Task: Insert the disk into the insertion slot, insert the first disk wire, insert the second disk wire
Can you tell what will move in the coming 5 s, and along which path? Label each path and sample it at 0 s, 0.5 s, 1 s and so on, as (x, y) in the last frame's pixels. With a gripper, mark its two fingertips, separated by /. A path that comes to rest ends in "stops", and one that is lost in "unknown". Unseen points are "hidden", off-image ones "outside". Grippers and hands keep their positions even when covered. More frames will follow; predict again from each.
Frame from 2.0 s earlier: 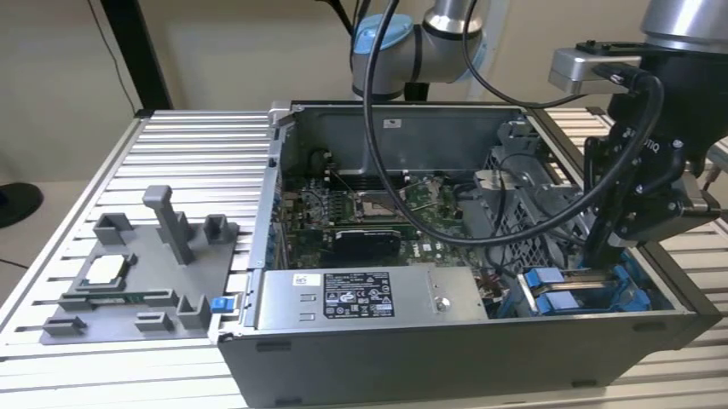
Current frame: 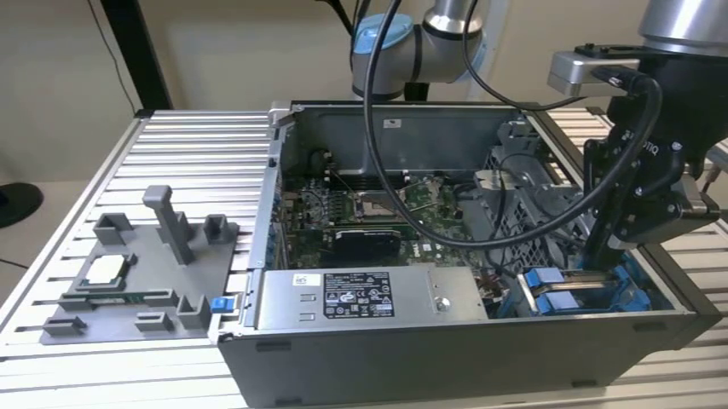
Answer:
black disk wire: (565, 243) (565, 243) (564, 244) (565, 242) (568, 238) (571, 233) (572, 229) stops
gripper: (601, 259)/(601, 259) (600, 259)/(600, 259) (598, 263)/(598, 263) (600, 260)/(600, 260) (601, 252)/(601, 252) (602, 244)/(602, 244) (598, 236)/(598, 236) stops

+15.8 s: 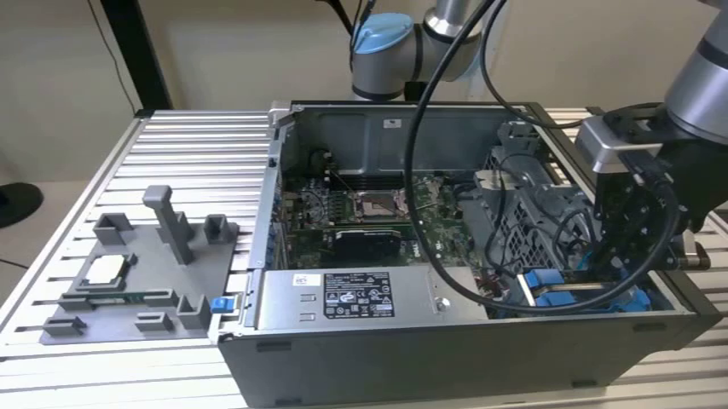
gripper: (603, 267)/(603, 267) (602, 267)/(602, 267) (600, 267)/(600, 267) (601, 267)/(601, 267) (598, 270)/(598, 270) (586, 232)/(624, 299) (587, 230)/(627, 297) (589, 227)/(629, 294) (593, 222)/(634, 289) (597, 216)/(639, 284) (606, 207)/(652, 275)

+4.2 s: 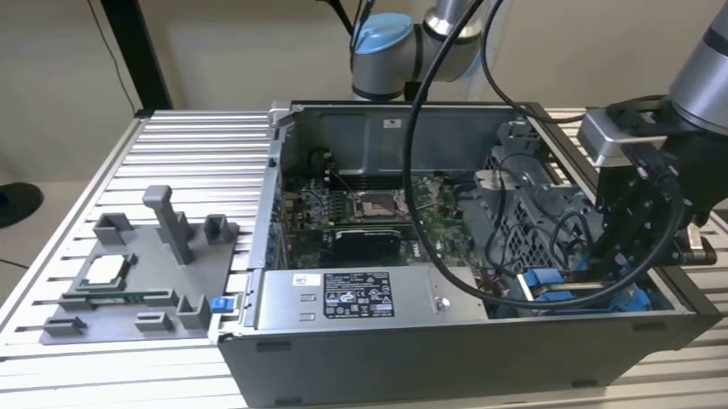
black disk wire: (574, 241) (581, 239) (587, 237) (592, 235) (595, 235) (596, 235) (596, 235) (595, 234) stops
gripper: (593, 222)/(634, 289) (601, 210)/(645, 278) (611, 206)/(658, 274) (624, 204)/(673, 272) (632, 204)/(682, 271) (634, 204)/(685, 271) (636, 203)/(687, 270) (639, 201)/(690, 268) (636, 201)/(685, 268) (632, 194)/(676, 262) (626, 189)/(666, 257)

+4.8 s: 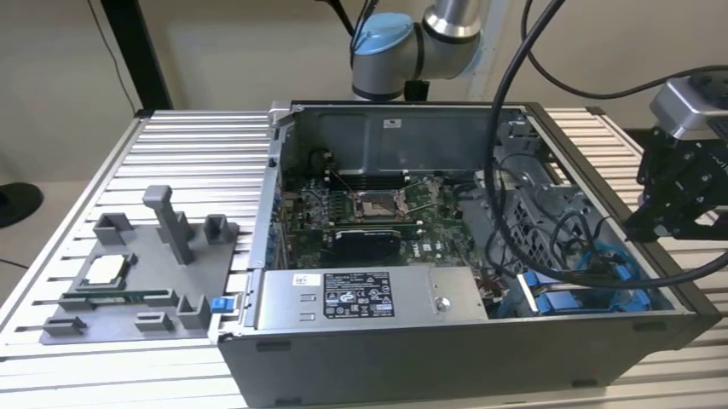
black disk wire: (593, 231) (590, 228) (588, 225) (585, 220) (581, 215) (576, 211) (570, 211) (565, 214) (562, 218) (562, 222) (559, 225)
gripper: (628, 191)/(671, 259) (632, 226)/(632, 226) (626, 222)/(626, 222) (621, 215)/(621, 215) (615, 208)/(615, 208) (608, 204)/(608, 204) (600, 205)/(600, 205) (589, 207)/(589, 207) (588, 216)/(588, 216) (591, 225)/(591, 225) (580, 227)/(580, 227)

